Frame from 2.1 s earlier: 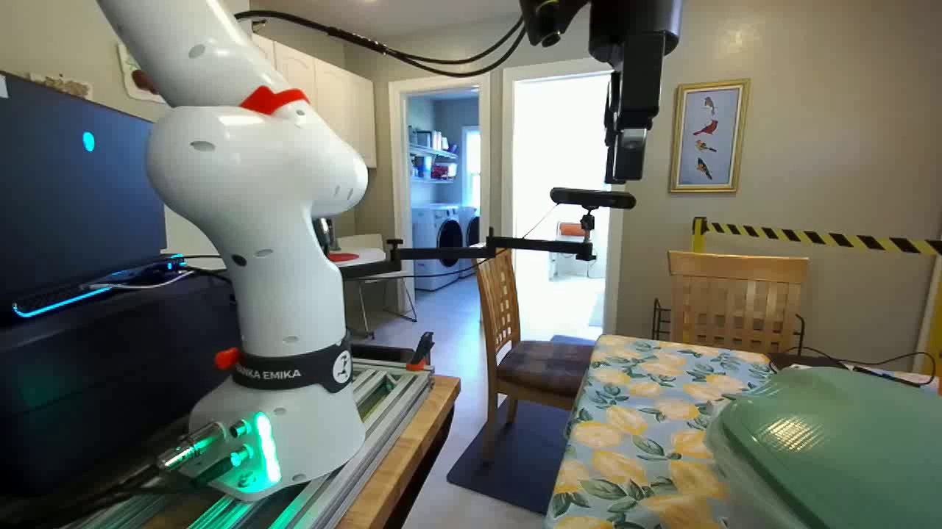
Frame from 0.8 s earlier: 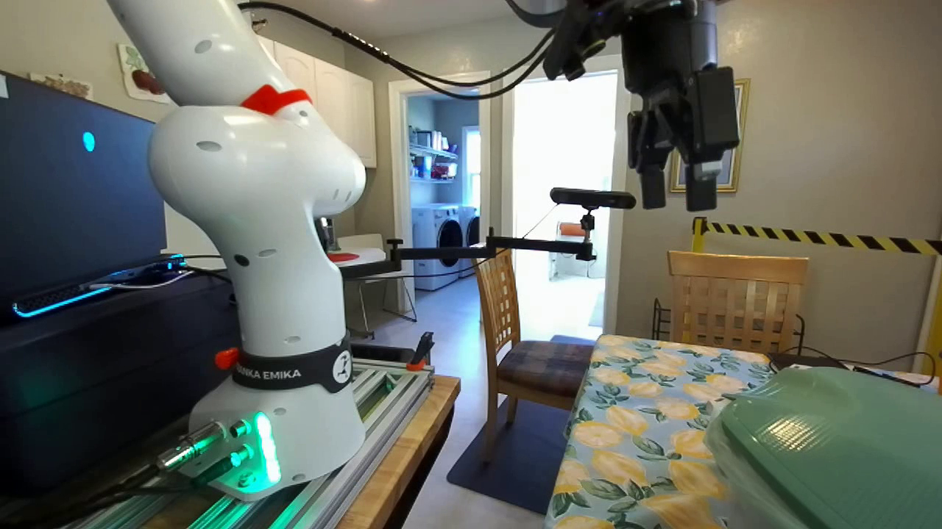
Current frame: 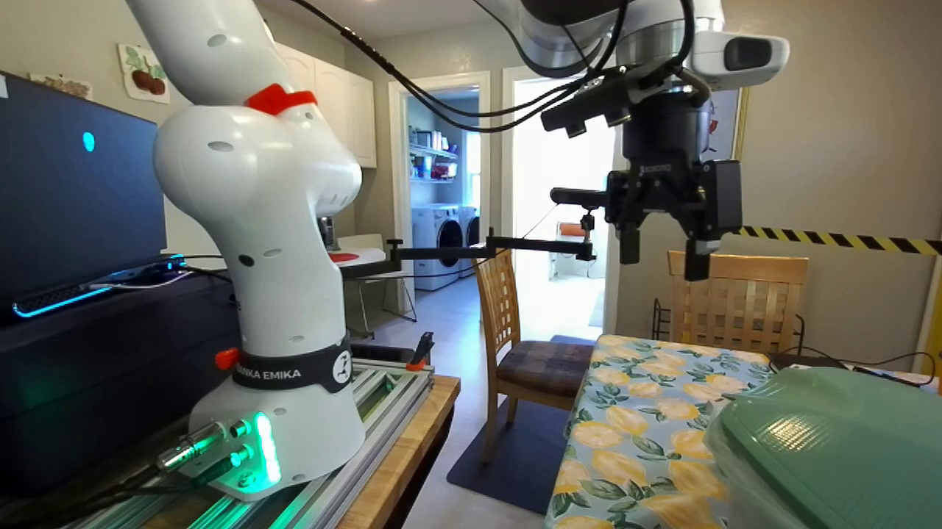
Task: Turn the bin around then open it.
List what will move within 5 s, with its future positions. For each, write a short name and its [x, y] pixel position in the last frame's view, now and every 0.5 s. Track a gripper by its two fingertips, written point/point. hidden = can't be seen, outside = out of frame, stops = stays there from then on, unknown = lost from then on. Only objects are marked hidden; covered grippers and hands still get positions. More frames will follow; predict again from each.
gripper: [697, 279]/[633, 265] [677, 329]/[609, 314] [686, 399]/[616, 387] [723, 428]/[656, 422] [732, 458]/[664, 453] [755, 479]/[681, 481] [774, 508]/[694, 512] [773, 510]/[690, 506] [782, 523]/[692, 516] outside outside

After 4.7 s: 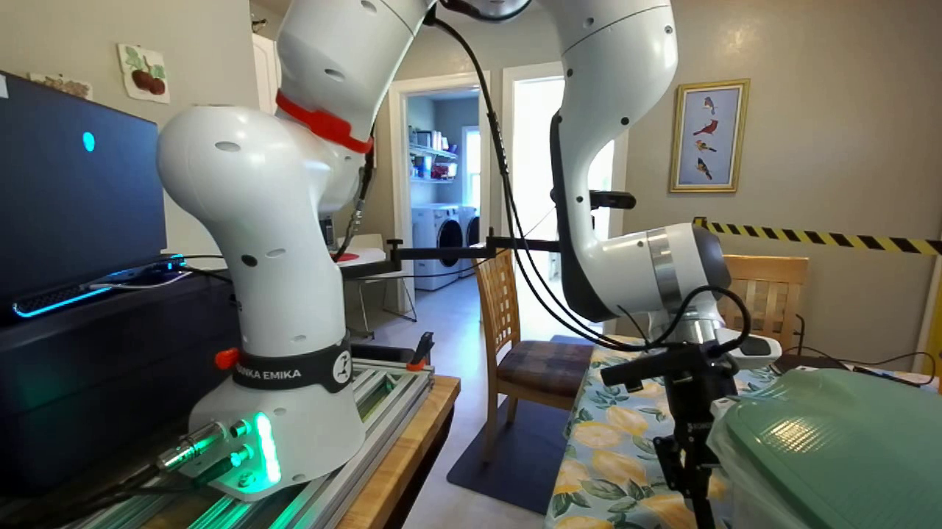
gripper: outside outside outside outside outside [775, 515]/[769, 515] [737, 427]/[732, 427] [714, 360]/[710, 360] [719, 423]/[687, 425] [736, 451]/[678, 454] [757, 473]/[691, 476]

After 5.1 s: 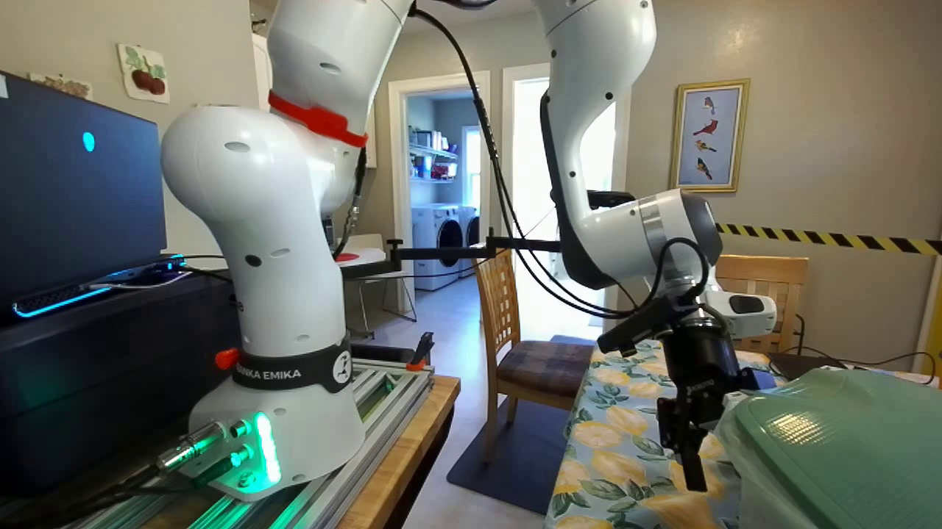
white bin with green lid: [849, 472] [846, 473] [846, 473] [846, 473] [846, 473] [846, 473] [849, 473] [837, 469] [817, 466] [796, 463] [783, 459]
gripper: [772, 484]/[701, 489] [806, 510]/[731, 515] [814, 515]/[744, 515] outside [817, 526]/[749, 523] outside outside [769, 485]/[760, 484] [739, 433]/[733, 432] [720, 395]/[715, 394] [721, 365]/[717, 364]

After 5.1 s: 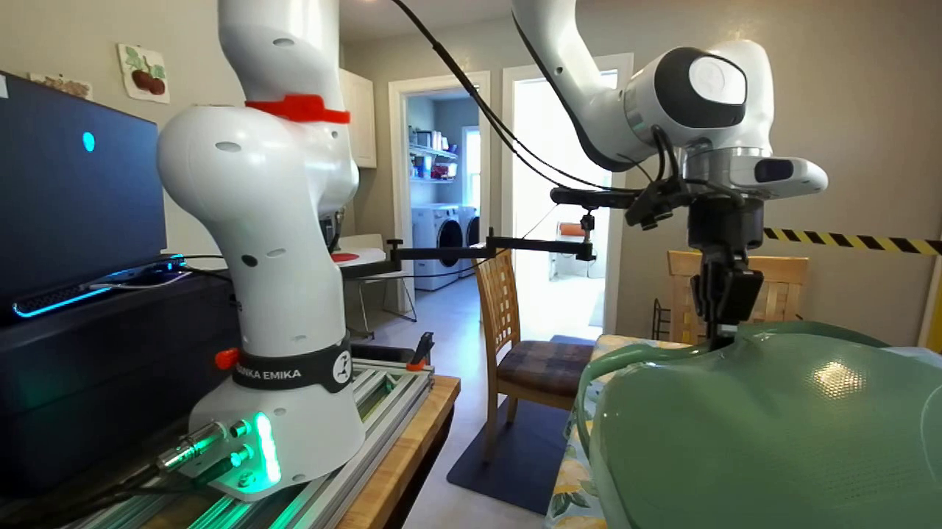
white bin with green lid: [780, 458] [769, 447] [748, 463] [748, 455] [753, 454] [759, 453] [767, 454] [780, 458] [793, 462] [804, 467] [814, 471]
gripper: [725, 358]/[720, 357] [735, 326]/[731, 325] [720, 303]/[718, 300] [742, 276]/[742, 272] [747, 267]/[748, 262] [794, 260]/[798, 253] [831, 255]/[840, 247] [893, 305]/[907, 297] [940, 327]/outside outside outside

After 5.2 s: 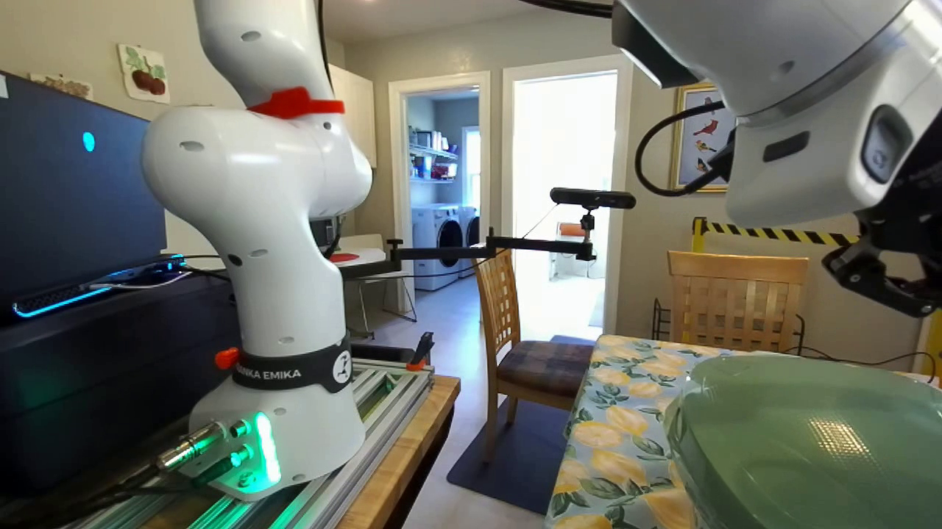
gripper: outside [809, 323]/[911, 266] [669, 356]/[731, 324] [596, 372]/[642, 353] [592, 378]/[626, 374] [610, 385]/[638, 387] [625, 396]/[643, 405] [628, 394]/[641, 406] [667, 372]/[650, 406] [694, 368]/[663, 408] [694, 369]/[663, 409]

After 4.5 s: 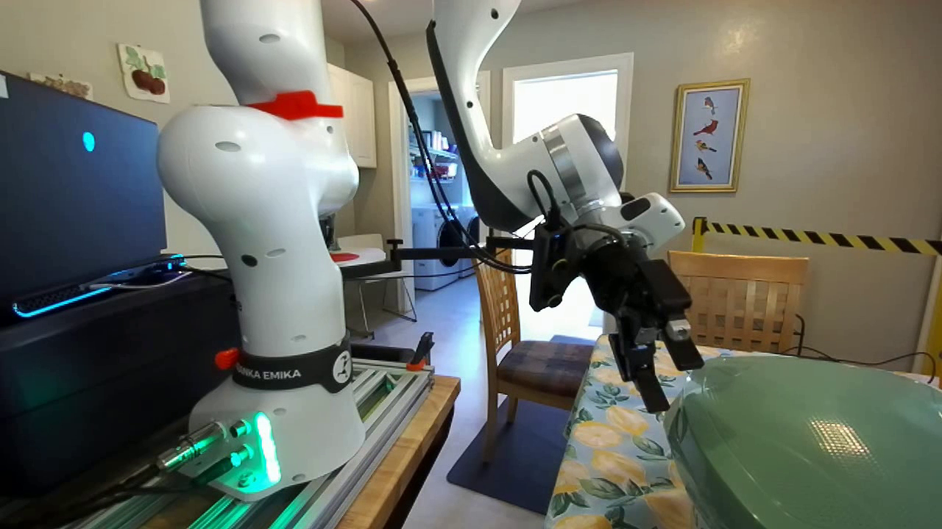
gripper: [694, 368]/[663, 408] [694, 369]/[663, 409] [686, 381]/[655, 419] [693, 389]/[661, 426] [699, 398]/[666, 433] [706, 401]/[672, 435] [706, 401]/[673, 435] [709, 390]/[678, 429] [703, 370]/[677, 415] [713, 354]/[690, 402] [705, 345]/[688, 397]

